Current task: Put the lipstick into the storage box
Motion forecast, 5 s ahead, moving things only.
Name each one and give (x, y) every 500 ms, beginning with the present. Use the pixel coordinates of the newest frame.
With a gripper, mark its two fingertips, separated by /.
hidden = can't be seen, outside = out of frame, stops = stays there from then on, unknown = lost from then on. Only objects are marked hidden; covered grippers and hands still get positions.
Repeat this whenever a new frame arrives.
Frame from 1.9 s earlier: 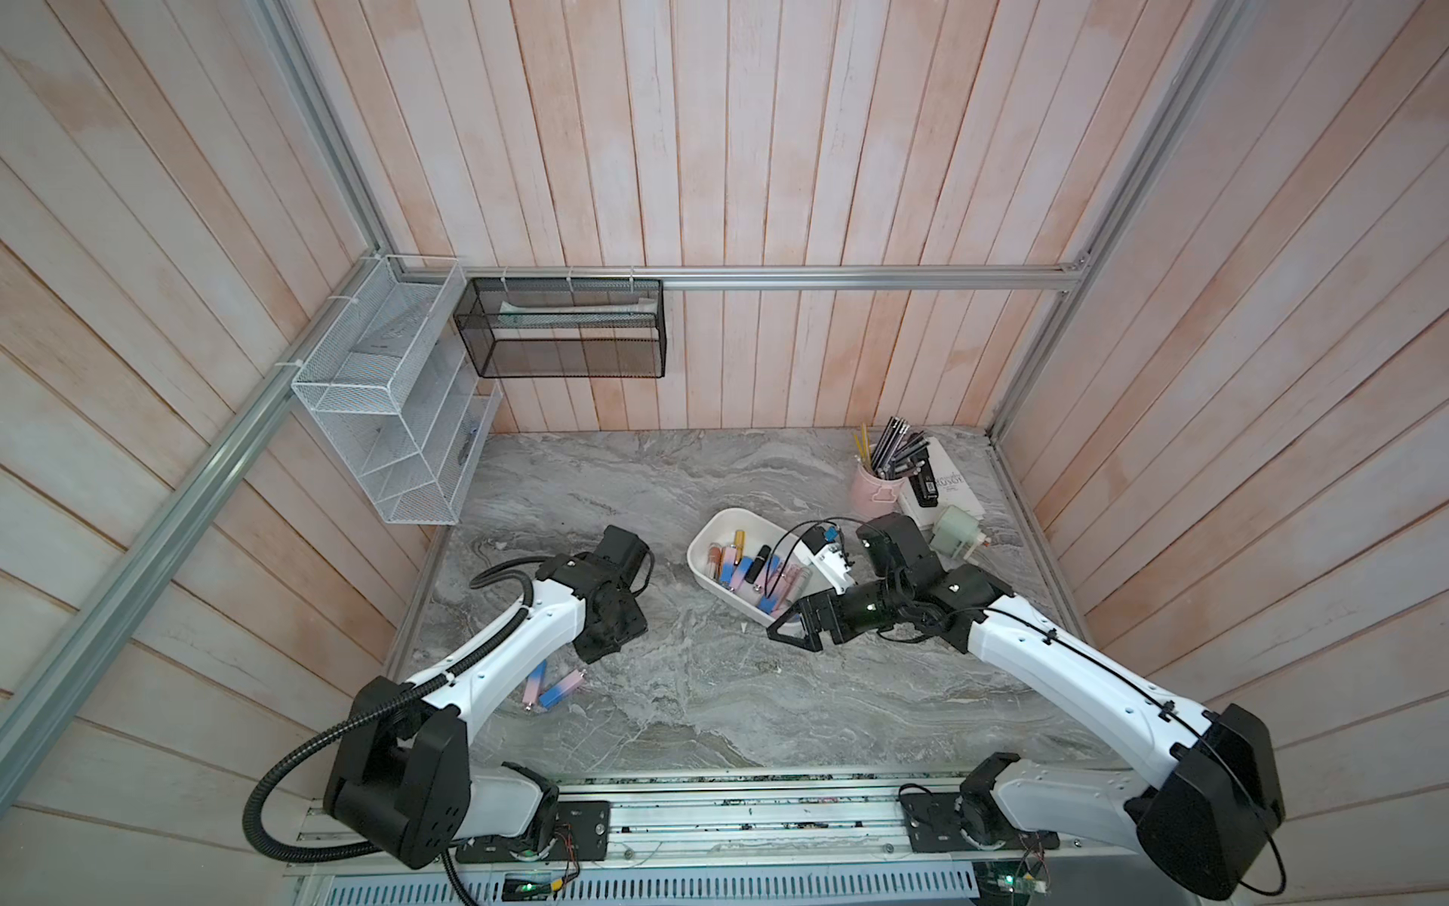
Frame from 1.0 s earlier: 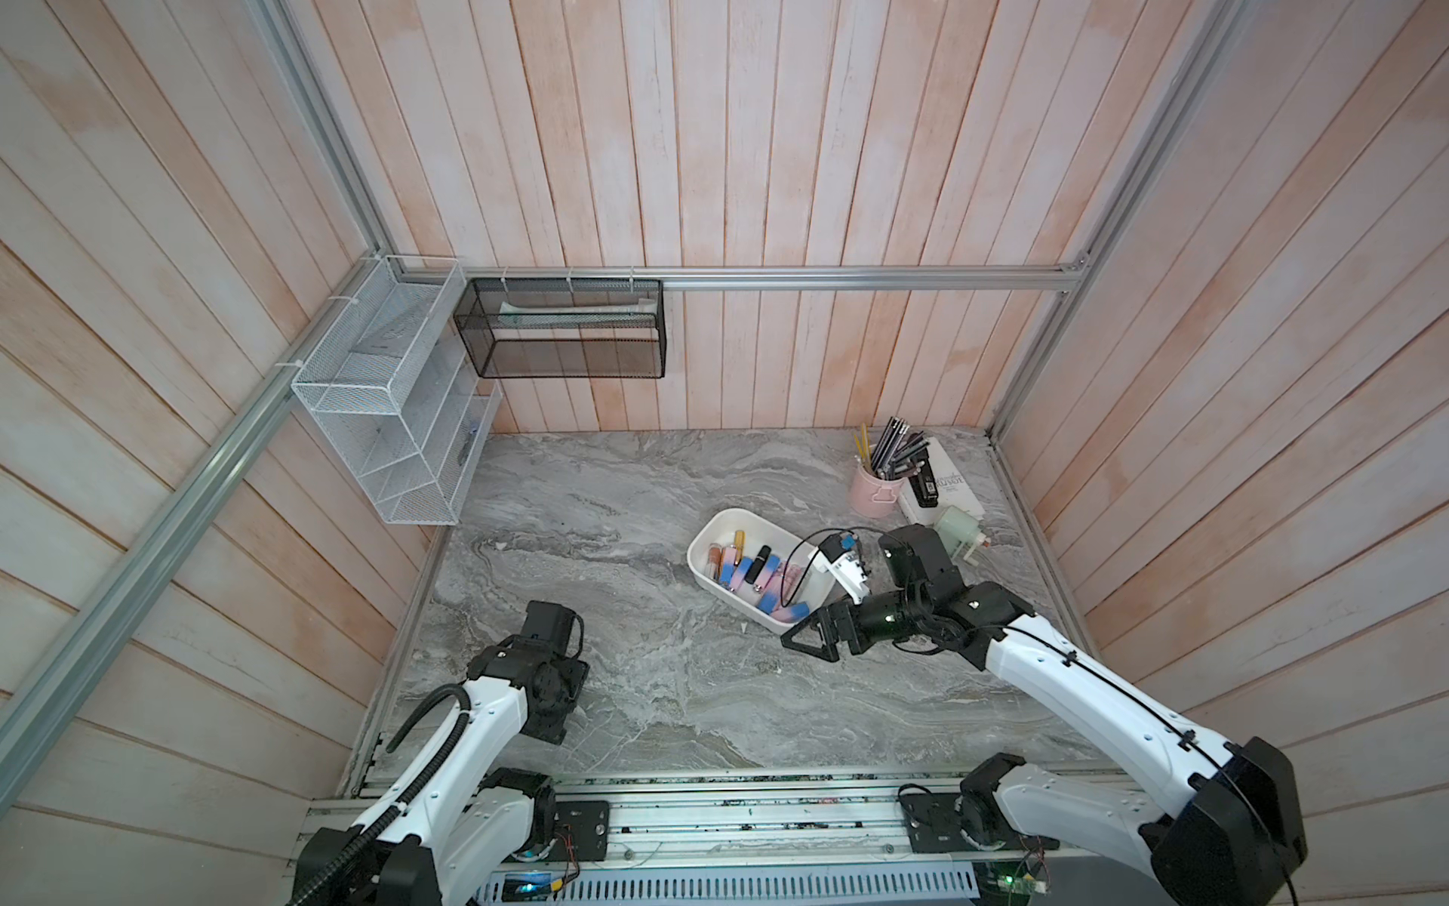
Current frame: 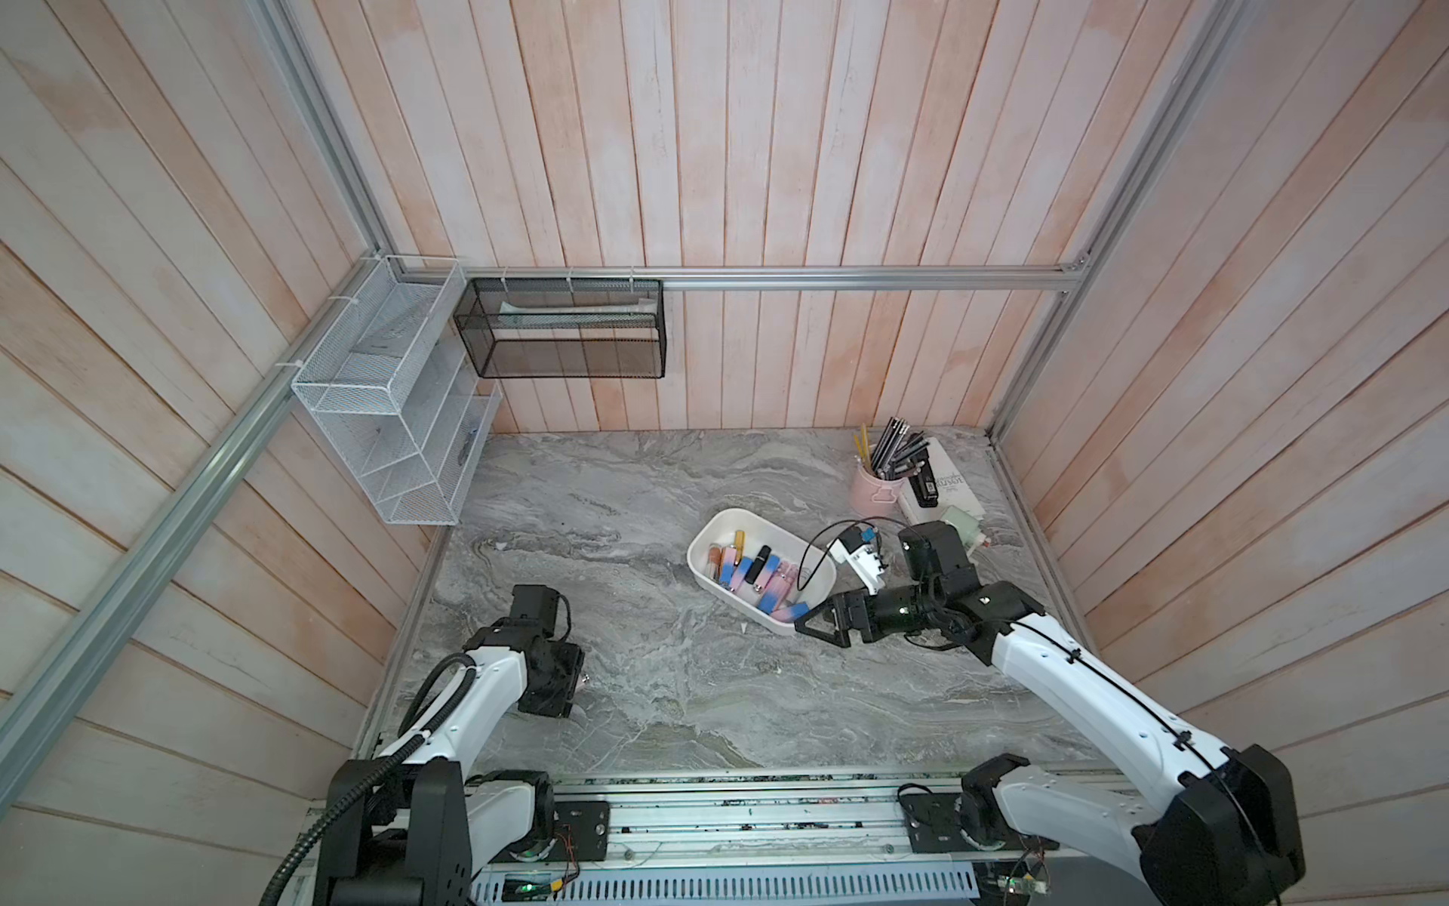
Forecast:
pink and blue lipstick: hidden (589, 686) (638, 621) (700, 546) (738, 573) stops
robot's left gripper: (569, 705)/(577, 674) (597, 689)/(602, 675) (643, 620)/(650, 610) (706, 542)/(715, 534) (748, 564)/(760, 558) (740, 576)/(768, 565) (614, 622)/(645, 604) (522, 704)/(562, 668) (520, 699)/(556, 667) (542, 684)/(562, 667) (602, 651)/(612, 644)
robot's right gripper: (797, 624)/(823, 616) (797, 623)/(824, 616) (797, 621)/(825, 616) (796, 609)/(823, 603) (804, 609)/(834, 603) (800, 612)/(832, 609) (763, 616)/(793, 606) (749, 619)/(777, 609) (761, 605)/(788, 598) (769, 596)/(796, 592) (766, 589)/(794, 585)

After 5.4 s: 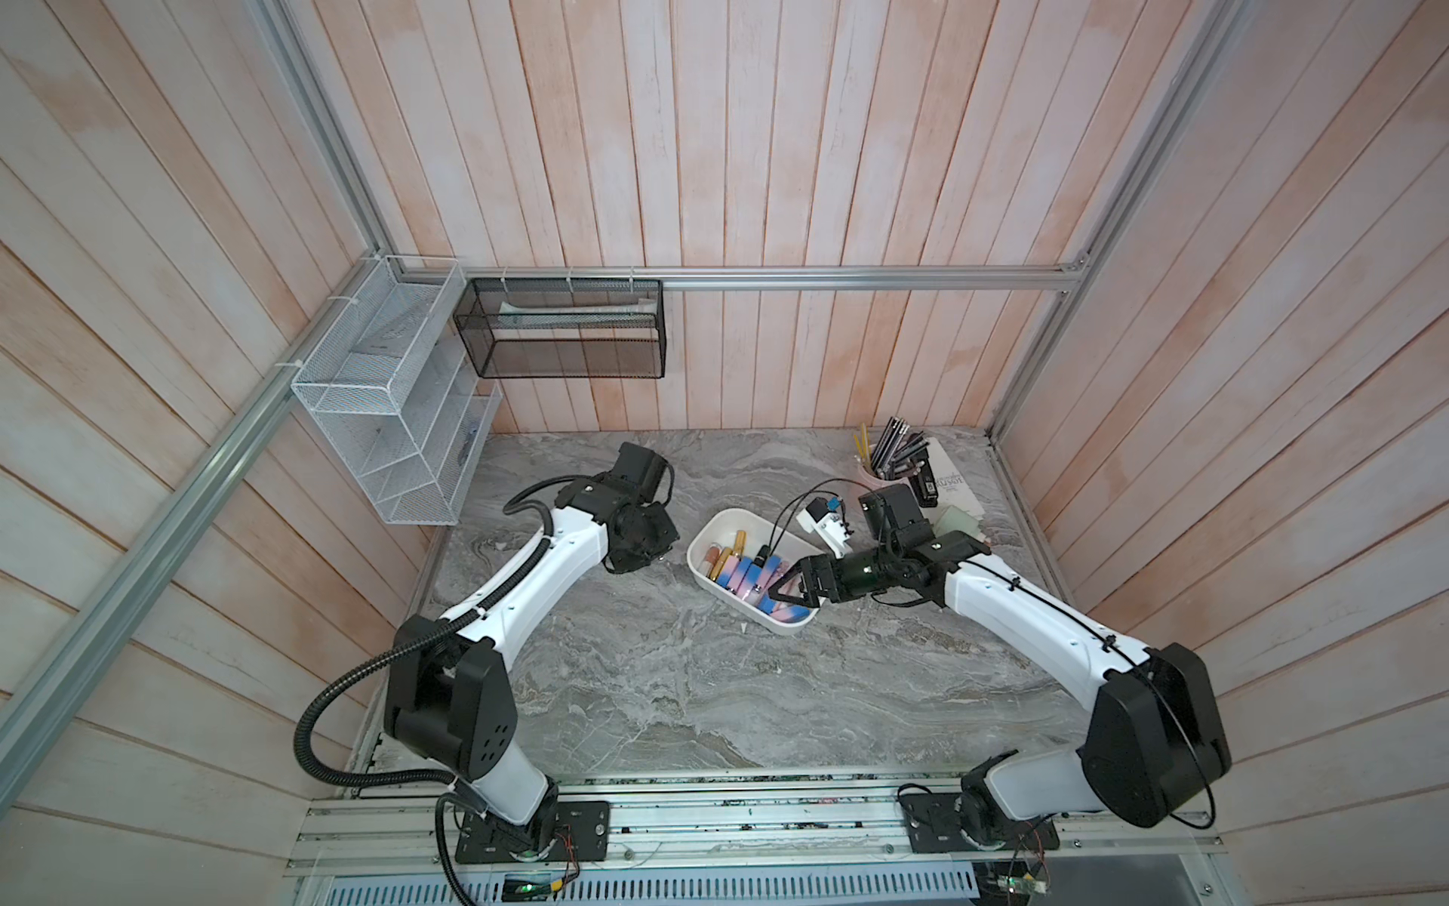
robot's left gripper: (654, 552)/(664, 546) (741, 552)/(752, 549) (730, 558)/(763, 552) (667, 540)/(689, 537) (670, 579)/(683, 578) (662, 577)/(676, 575) (541, 559)/(597, 538) (502, 587)/(557, 568) (520, 558)/(574, 548) stops
robot's right gripper: (770, 593)/(799, 589) (790, 598)/(822, 594) (799, 610)/(836, 610) (814, 598)/(841, 606) (817, 601)/(838, 611) (800, 559)/(819, 566) (841, 527)/(892, 534) (934, 574)/(994, 589) (930, 550)/(987, 559) stops

